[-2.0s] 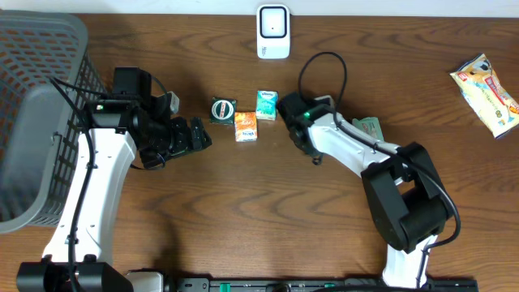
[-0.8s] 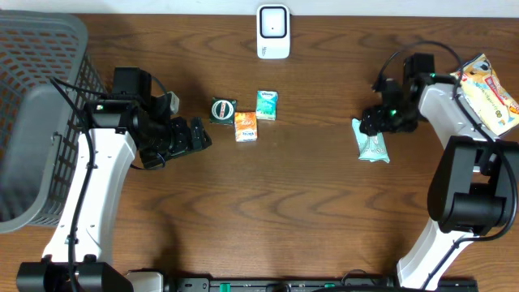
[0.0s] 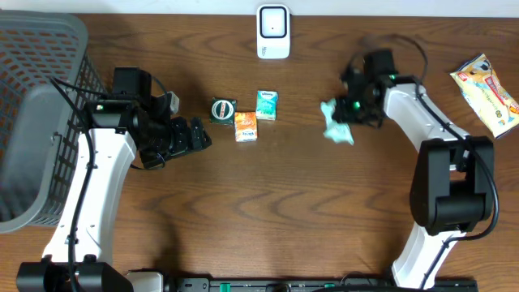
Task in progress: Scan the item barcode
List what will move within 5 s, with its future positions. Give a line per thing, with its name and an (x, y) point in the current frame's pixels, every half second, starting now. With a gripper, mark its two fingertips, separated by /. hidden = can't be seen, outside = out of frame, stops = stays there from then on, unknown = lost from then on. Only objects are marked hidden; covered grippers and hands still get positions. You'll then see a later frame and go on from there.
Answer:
mint green pouch: (337, 122) (296, 42) (278, 18) (271, 15) (284, 14) (359, 31) (416, 67) (444, 104) (444, 104) (450, 104) (464, 101)
robot's right gripper: (335, 112)/(336, 112) (296, 35)/(297, 35) outside outside (287, 3)/(289, 3) (360, 9)/(361, 10) (439, 68)/(457, 71) (430, 92)/(463, 101) (425, 83)/(426, 83) (432, 101)/(432, 101) (452, 96)/(453, 97)

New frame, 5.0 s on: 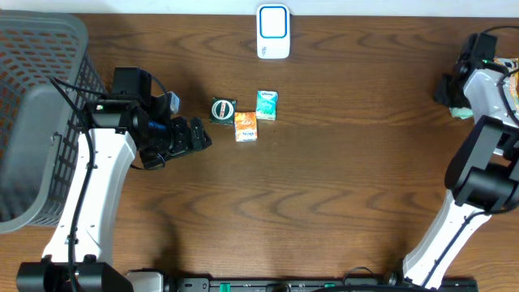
teal tissue pack: (267, 105) (267, 105) (267, 105) (267, 105) (267, 105) (267, 105) (267, 105) (263, 108) (260, 110) (264, 107) (271, 115)
robot's right gripper: (452, 96)/(453, 97) (436, 81)/(438, 81) (451, 98)/(457, 100) (442, 94)/(460, 101) (368, 61)/(385, 69) (287, 72)/(308, 72) (250, 88)/(270, 85) (249, 101)/(265, 97) (266, 104)/(266, 104) (262, 103)/(262, 103) (271, 108)/(271, 108)

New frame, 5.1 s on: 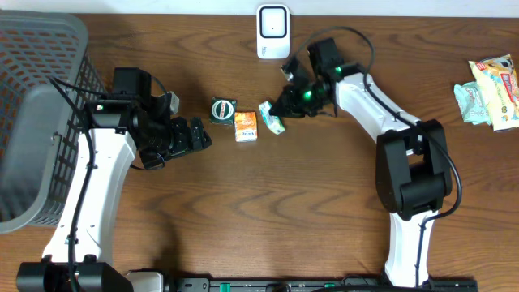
teal tissue pack: (272, 118) (292, 128) (295, 129) (294, 130) (291, 125) (296, 109) (299, 101) (292, 105) (287, 107) (287, 107) (289, 112)
robot's right gripper: (271, 112)/(271, 112) (303, 124)/(303, 124) (304, 118)/(319, 125) (294, 129)/(303, 130) (290, 130)/(290, 130) (304, 107)/(304, 107) (300, 104)/(300, 104) (290, 109)/(290, 109) (290, 109)/(290, 109) (290, 109)/(290, 109) (289, 114)/(289, 114)

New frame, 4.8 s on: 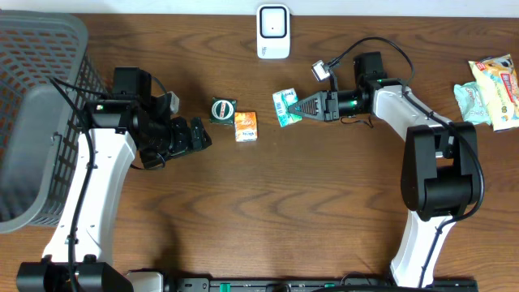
teal tissue pack: (287, 107) (292, 120) (313, 63) (302, 6) (276, 6) hidden hidden hidden hidden hidden hidden
robot's right gripper: (290, 109)/(290, 109) (298, 121)/(298, 121) (318, 62)/(318, 62) (309, 3)/(309, 3) (289, 13)/(289, 13) (271, 7)/(271, 7) (282, 9)/(282, 9) (322, 3)/(322, 3) (437, 56)/(437, 56) (443, 75)/(476, 71) (360, 66)/(385, 68)

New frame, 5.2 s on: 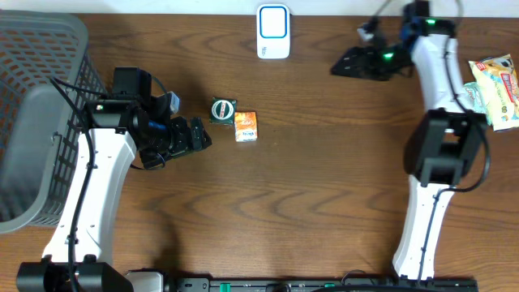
orange tissue pack: (246, 127) (246, 127) (246, 127) (244, 129) (267, 100) (284, 80) (298, 66) (323, 65) (326, 67) (293, 89) (280, 52)
robot's right gripper: (328, 71)/(350, 74) (253, 107)/(275, 100) (242, 116)/(261, 113) (245, 129)/(245, 129) (262, 112)/(262, 112) (292, 69)/(292, 69) (294, 62)/(294, 62) (323, 64)/(323, 64) (325, 66)/(325, 66) (294, 86)/(294, 86) (282, 27)/(282, 27)

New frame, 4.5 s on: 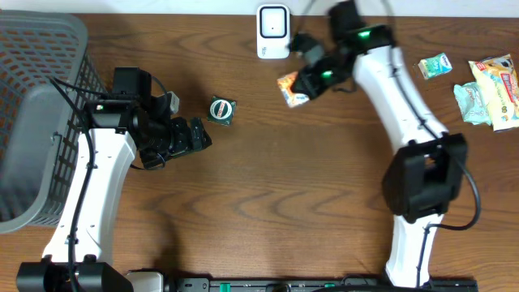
orange tissue pack: (293, 89) (280, 52) (268, 14) (319, 27) (387, 52) (454, 78) (446, 82) (439, 85) stops
robot's right gripper: (294, 86)/(294, 86) (282, 27)/(282, 27) outside (288, 1)/(288, 1) (416, 24)/(416, 24) (453, 68)/(493, 71) (432, 60)/(471, 67) (384, 60)/(413, 68) (287, 85)/(312, 79) (231, 104)/(253, 82) (212, 105)/(240, 87)

